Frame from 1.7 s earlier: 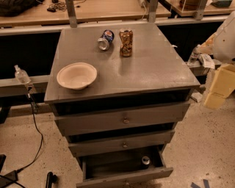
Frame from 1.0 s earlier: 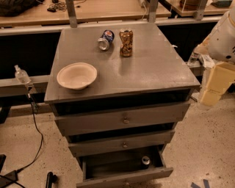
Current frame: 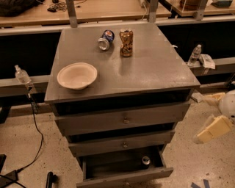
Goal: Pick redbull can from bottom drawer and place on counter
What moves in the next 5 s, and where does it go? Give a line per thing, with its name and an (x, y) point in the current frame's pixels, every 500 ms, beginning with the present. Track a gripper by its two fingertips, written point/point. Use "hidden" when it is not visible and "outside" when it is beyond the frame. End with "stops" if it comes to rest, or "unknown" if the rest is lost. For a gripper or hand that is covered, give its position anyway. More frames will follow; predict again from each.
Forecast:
robot gripper: (195, 141)/(202, 98) (198, 141)/(206, 104) (201, 142)/(210, 109) (196, 153)/(202, 132) (189, 165)/(193, 152) (180, 173)/(184, 165) (169, 174)/(174, 169) (159, 174)/(166, 169) (155, 171)/(164, 161) (151, 169)/(161, 154) (151, 171)/(163, 152)

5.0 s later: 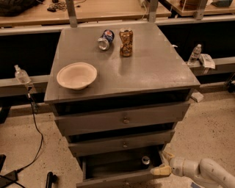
silver and blue Red Bull can: (145, 163) (145, 163) (145, 163) (145, 163) (145, 163) (146, 162) (147, 161) (149, 161) (156, 161) (167, 159) (180, 153)
robot gripper: (151, 171)/(163, 152) (149, 171)/(162, 151) (144, 170)/(159, 148) (141, 169)/(157, 147) (139, 167)/(154, 147) (140, 163)/(150, 150) (143, 160)/(149, 152) (146, 160)/(151, 153) (153, 160)/(159, 152) (165, 158)/(171, 150) (178, 151)/(185, 144)

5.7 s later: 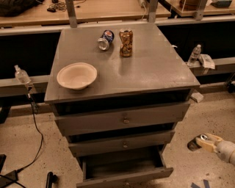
silver and blue Red Bull can: (198, 142) (201, 132) (204, 127) (215, 111) (226, 94) (232, 79) (232, 67) (229, 56) (225, 46) (217, 45) (204, 46)
robot gripper: (196, 139)/(203, 134) (200, 128)/(208, 122) (202, 124)/(209, 117) (214, 107)/(221, 100) (225, 90)/(234, 82) outside outside outside (222, 44)/(233, 31) (215, 43)/(223, 29) (204, 43)/(210, 30)

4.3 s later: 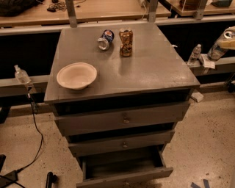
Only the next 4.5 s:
silver and blue Red Bull can: (221, 45) (208, 46) (200, 46) (198, 47) (189, 47) (177, 48) (167, 53) (161, 58) (154, 64) (153, 64)
robot gripper: (218, 43)/(228, 29) (207, 43)/(214, 30) (201, 43)/(206, 29) (198, 43)/(203, 30) (189, 43)/(191, 30) (175, 44)/(177, 30) (165, 49)/(165, 35) (158, 55)/(157, 41) (151, 61)/(148, 48) (160, 72)/(148, 43)

